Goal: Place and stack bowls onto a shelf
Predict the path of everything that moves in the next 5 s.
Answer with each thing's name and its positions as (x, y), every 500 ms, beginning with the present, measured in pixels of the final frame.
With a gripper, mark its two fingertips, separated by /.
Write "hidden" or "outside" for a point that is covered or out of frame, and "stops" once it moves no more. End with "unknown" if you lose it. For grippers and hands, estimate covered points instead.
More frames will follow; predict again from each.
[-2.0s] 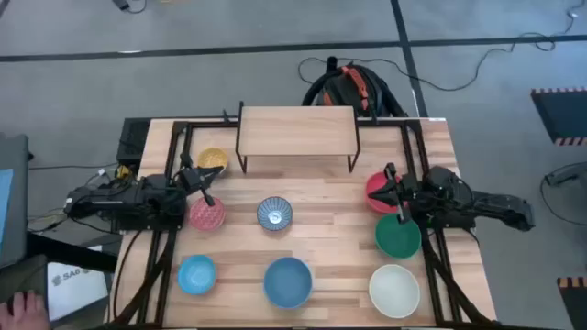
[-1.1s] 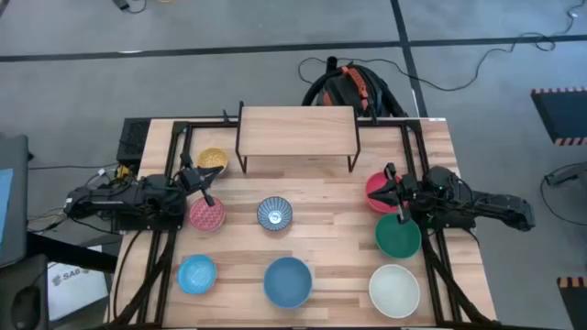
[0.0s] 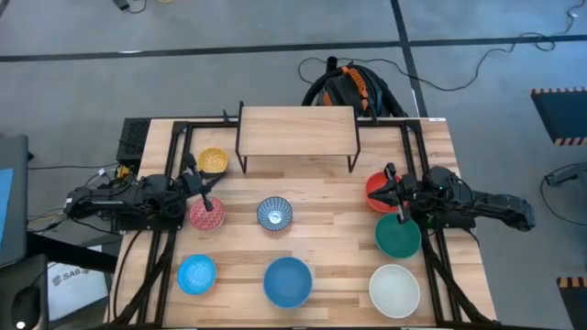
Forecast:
red bowl: (387, 192) (387, 192) (387, 192) (387, 192) (387, 192) (387, 192) (387, 192) (384, 189) (380, 185) (385, 163) (378, 145)
robot's left gripper: (227, 175)/(227, 175) (227, 173)/(227, 173) (233, 171)/(233, 171) (241, 161)/(242, 162) (251, 162)/(255, 170) (262, 165)/(266, 173) (270, 173)/(275, 182) (275, 176)/(279, 184) (275, 176)/(279, 184) (280, 177)/(285, 186) (283, 167)/(287, 175)
robot's right gripper: (369, 197)/(368, 195) (391, 166)/(391, 164) (367, 157)/(367, 156) (367, 158)/(368, 157) (390, 169)/(396, 165) (393, 170)/(402, 165) (398, 173)/(407, 168) (395, 176)/(404, 173) (396, 177)/(397, 177) (411, 163)/(412, 163) (393, 117)/(393, 117)

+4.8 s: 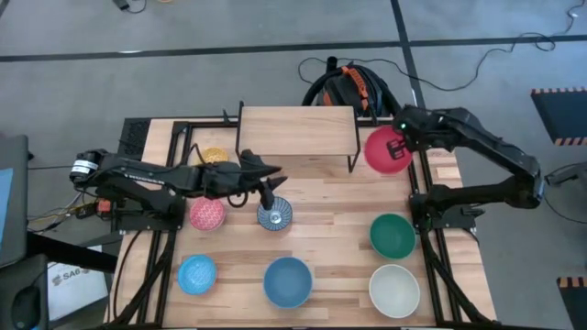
red bowl: (388, 150) (363, 136) (338, 122) (333, 122) stops
green bowl: (393, 237) (393, 237) (393, 237) (393, 237) (393, 237) (393, 237) (393, 237) (393, 237) (375, 230) (349, 204) (327, 165)
robot's left gripper: (283, 169)/(287, 177) (282, 167)/(287, 174) (280, 161)/(286, 169) (280, 158)/(285, 165) (280, 162)/(285, 169) (279, 183)/(284, 191) (292, 201)/(296, 208) (292, 204)/(297, 214) (290, 204)/(296, 213) (295, 189)/(302, 198) (292, 160)/(303, 172)
robot's right gripper: (408, 139)/(408, 139) (367, 98)/(367, 98) (351, 111)/(352, 111) (348, 115)/(352, 112) (347, 111)/(355, 106) (377, 152)/(384, 147) (393, 210)/(397, 202) (390, 218)/(394, 211) (381, 213)/(381, 213) (359, 186)/(359, 186) (343, 151)/(343, 151)

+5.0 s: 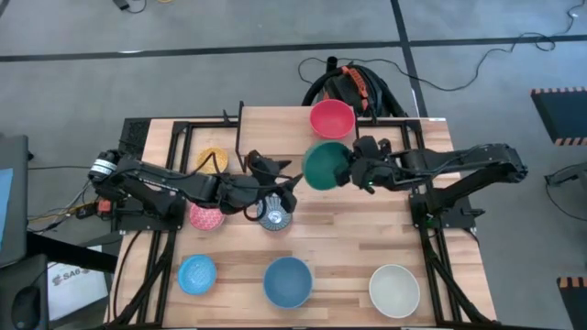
green bowl: (327, 165) (309, 161) (296, 159) (297, 164) (305, 172) (311, 165) (318, 149) (330, 127) (337, 116) (346, 108) (337, 107)
robot's left gripper: (292, 160)/(303, 172) (276, 149)/(288, 158) (276, 150)/(282, 154) (281, 152)/(281, 152) (292, 164)/(292, 164) (291, 160)/(297, 165) (279, 149)/(289, 158) (268, 154)/(277, 162) (258, 160)/(267, 167) (259, 167)/(266, 175) (263, 166)/(270, 174)
robot's right gripper: (343, 151)/(343, 151) (324, 145)/(324, 145) (317, 147)/(318, 146) (312, 153)/(317, 145) (313, 150)/(315, 147) (316, 146)/(316, 144) (327, 125)/(328, 123) (338, 108)/(339, 107) (344, 102)/(345, 101) (358, 97)/(359, 96) (344, 99)/(345, 99)

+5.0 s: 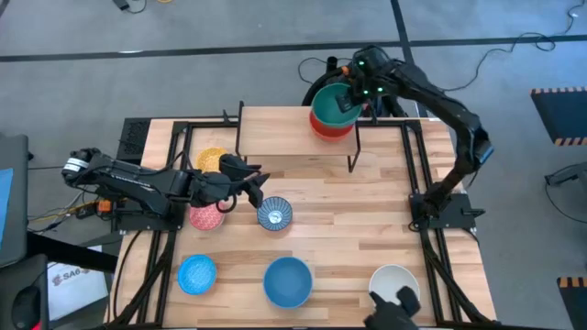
green bowl: (337, 107) (330, 117) stops
robot's left gripper: (263, 166)/(270, 174) (262, 168)/(269, 176) (261, 166)/(269, 173) (277, 166)/(284, 173) (279, 170)/(286, 177) (296, 191)/(301, 199) (287, 227)/(290, 239) (283, 233)/(286, 245) (282, 232)/(286, 247) (283, 232)/(287, 246) (286, 220)/(290, 234)
robot's right gripper: (344, 99)/(345, 99) (333, 106)/(338, 103) (339, 96)/(347, 92) (345, 106)/(350, 102) (352, 110)/(357, 105) (362, 177)/(364, 170) (372, 233)/(373, 225) (396, 266)/(396, 255) (413, 274)/(412, 259) (420, 283)/(418, 268) (403, 271)/(404, 257)

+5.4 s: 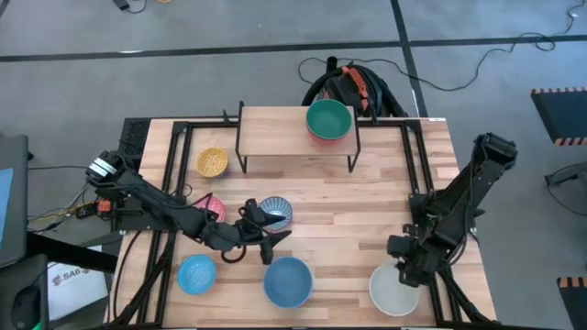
white bowl: (394, 289) (386, 273) (366, 246) (349, 220) (340, 199) (332, 176) (328, 146) (327, 127) (329, 123) stops
robot's left gripper: (286, 218)/(291, 231) (287, 211)/(292, 223) (287, 208)/(293, 219) (290, 195)/(297, 206) (292, 179)/(301, 190) (293, 174)/(301, 183) (297, 176)/(298, 177) (302, 158)/(302, 158) (283, 155)/(283, 155) (273, 160)/(277, 164) (276, 193)/(282, 200)
robot's right gripper: (396, 269)/(397, 258) (386, 252)/(386, 251) (369, 223)/(369, 222) (353, 194)/(354, 193) (347, 171)/(348, 170) (339, 154)/(339, 154) (332, 138)/(332, 137) (347, 86)/(348, 86) (342, 100)/(343, 100) (340, 106)/(345, 102) (347, 122)/(352, 115)

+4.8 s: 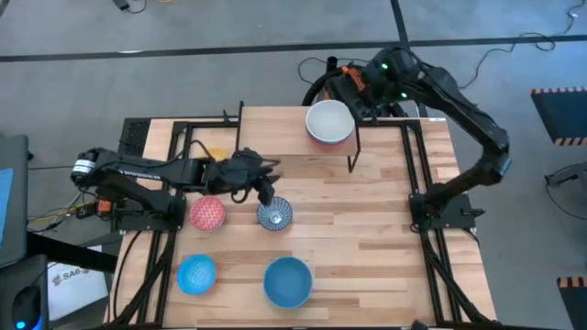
large blue bowl: (288, 282) (288, 282) (288, 282) (286, 282) (293, 267) (303, 259) (312, 242) (312, 229) (315, 222) (322, 214) (324, 208)
robot's left gripper: (274, 171)/(280, 177) (283, 241)/(288, 248) (271, 259)/(276, 266) (273, 263)/(273, 263) (280, 250)/(280, 250) (293, 239)/(293, 239) (299, 218)/(299, 218) (297, 206)/(297, 206) (301, 200)/(301, 200) (306, 196)/(306, 196) (302, 191)/(308, 197)
robot's right gripper: (344, 105)/(350, 99) (351, 156)/(355, 149) (342, 191)/(346, 183) (336, 213)/(340, 206) (335, 226)/(339, 219) (335, 232)/(338, 225) (332, 216)/(335, 207) (327, 217)/(330, 202) (323, 207)/(326, 194) (325, 193)/(325, 192) (325, 186)/(326, 185)

